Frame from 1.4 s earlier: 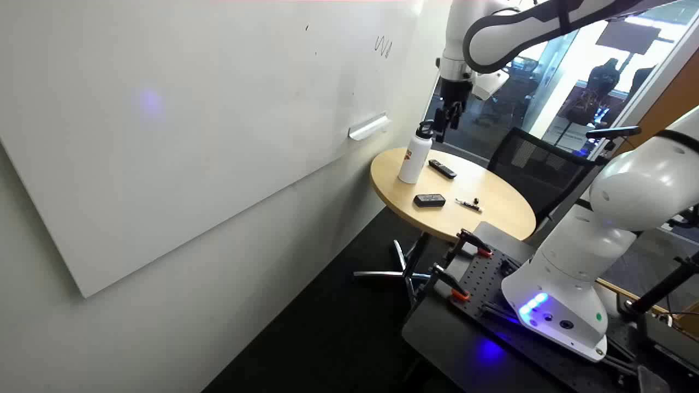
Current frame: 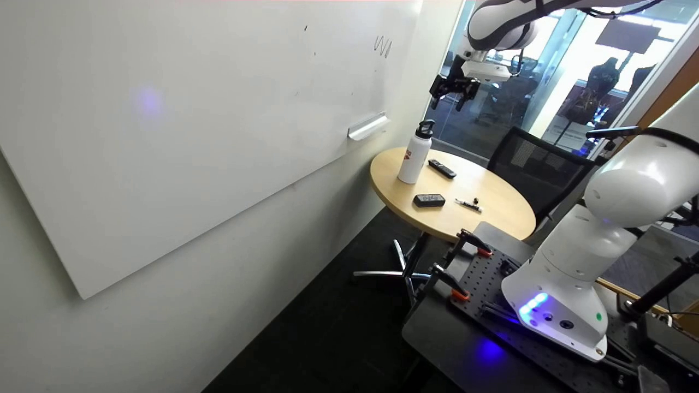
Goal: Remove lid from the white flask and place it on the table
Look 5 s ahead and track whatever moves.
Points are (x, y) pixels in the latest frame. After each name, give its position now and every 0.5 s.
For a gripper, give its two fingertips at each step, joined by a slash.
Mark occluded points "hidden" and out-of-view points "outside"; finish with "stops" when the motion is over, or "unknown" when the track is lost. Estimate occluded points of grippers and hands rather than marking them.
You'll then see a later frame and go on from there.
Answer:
gripper: (456, 109)/(434, 108) (455, 108)/(433, 104) (444, 110)/(422, 100) (445, 107)/(426, 94) (445, 108)/(428, 96) (444, 118)/(425, 109) (441, 121)/(423, 112) (437, 122)/(419, 114) (436, 124)/(418, 116) (430, 127)/(420, 123) (427, 126)/(423, 125)

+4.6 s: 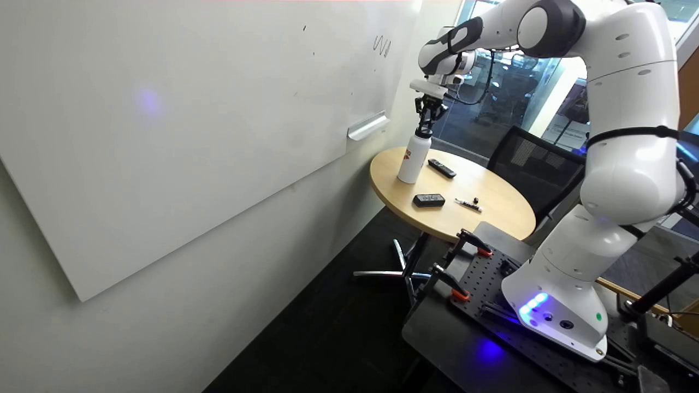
black flask lid: (425, 129) (424, 129) (425, 126) (434, 120) (460, 122) (482, 133) (482, 139) (474, 153) (459, 172) (454, 181) (451, 186)
gripper: (429, 127)/(421, 124) (427, 126)/(423, 125) (428, 123)/(424, 122) (433, 115)/(429, 114) (468, 120)/(463, 118) (486, 130)/(481, 128) (486, 133)/(481, 131) (483, 154)/(478, 152) (462, 171)/(458, 169) (459, 178)/(456, 176) (463, 178)/(453, 173)

